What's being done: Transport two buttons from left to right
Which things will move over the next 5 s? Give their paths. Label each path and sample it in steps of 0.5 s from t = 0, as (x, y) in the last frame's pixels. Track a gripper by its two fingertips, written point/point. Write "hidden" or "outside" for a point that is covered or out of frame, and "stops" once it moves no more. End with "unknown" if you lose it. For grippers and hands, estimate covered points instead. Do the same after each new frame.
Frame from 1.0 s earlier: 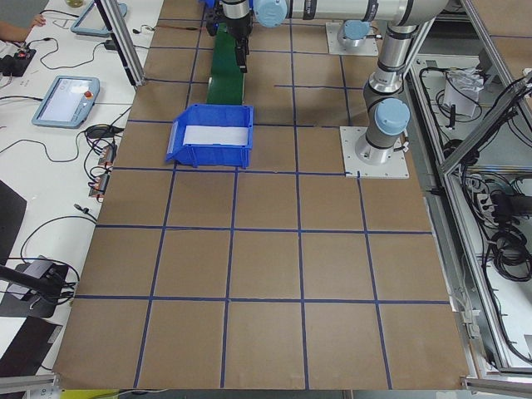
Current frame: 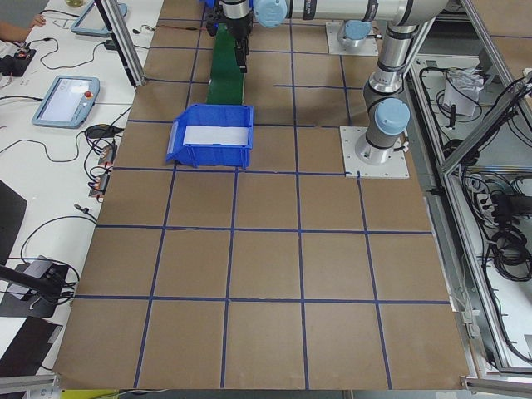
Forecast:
robot's right gripper: (239, 21)/(223, 18) (239, 22)/(223, 19) (239, 22)/(223, 19) (234, 21)/(226, 20) outside outside outside outside outside outside outside

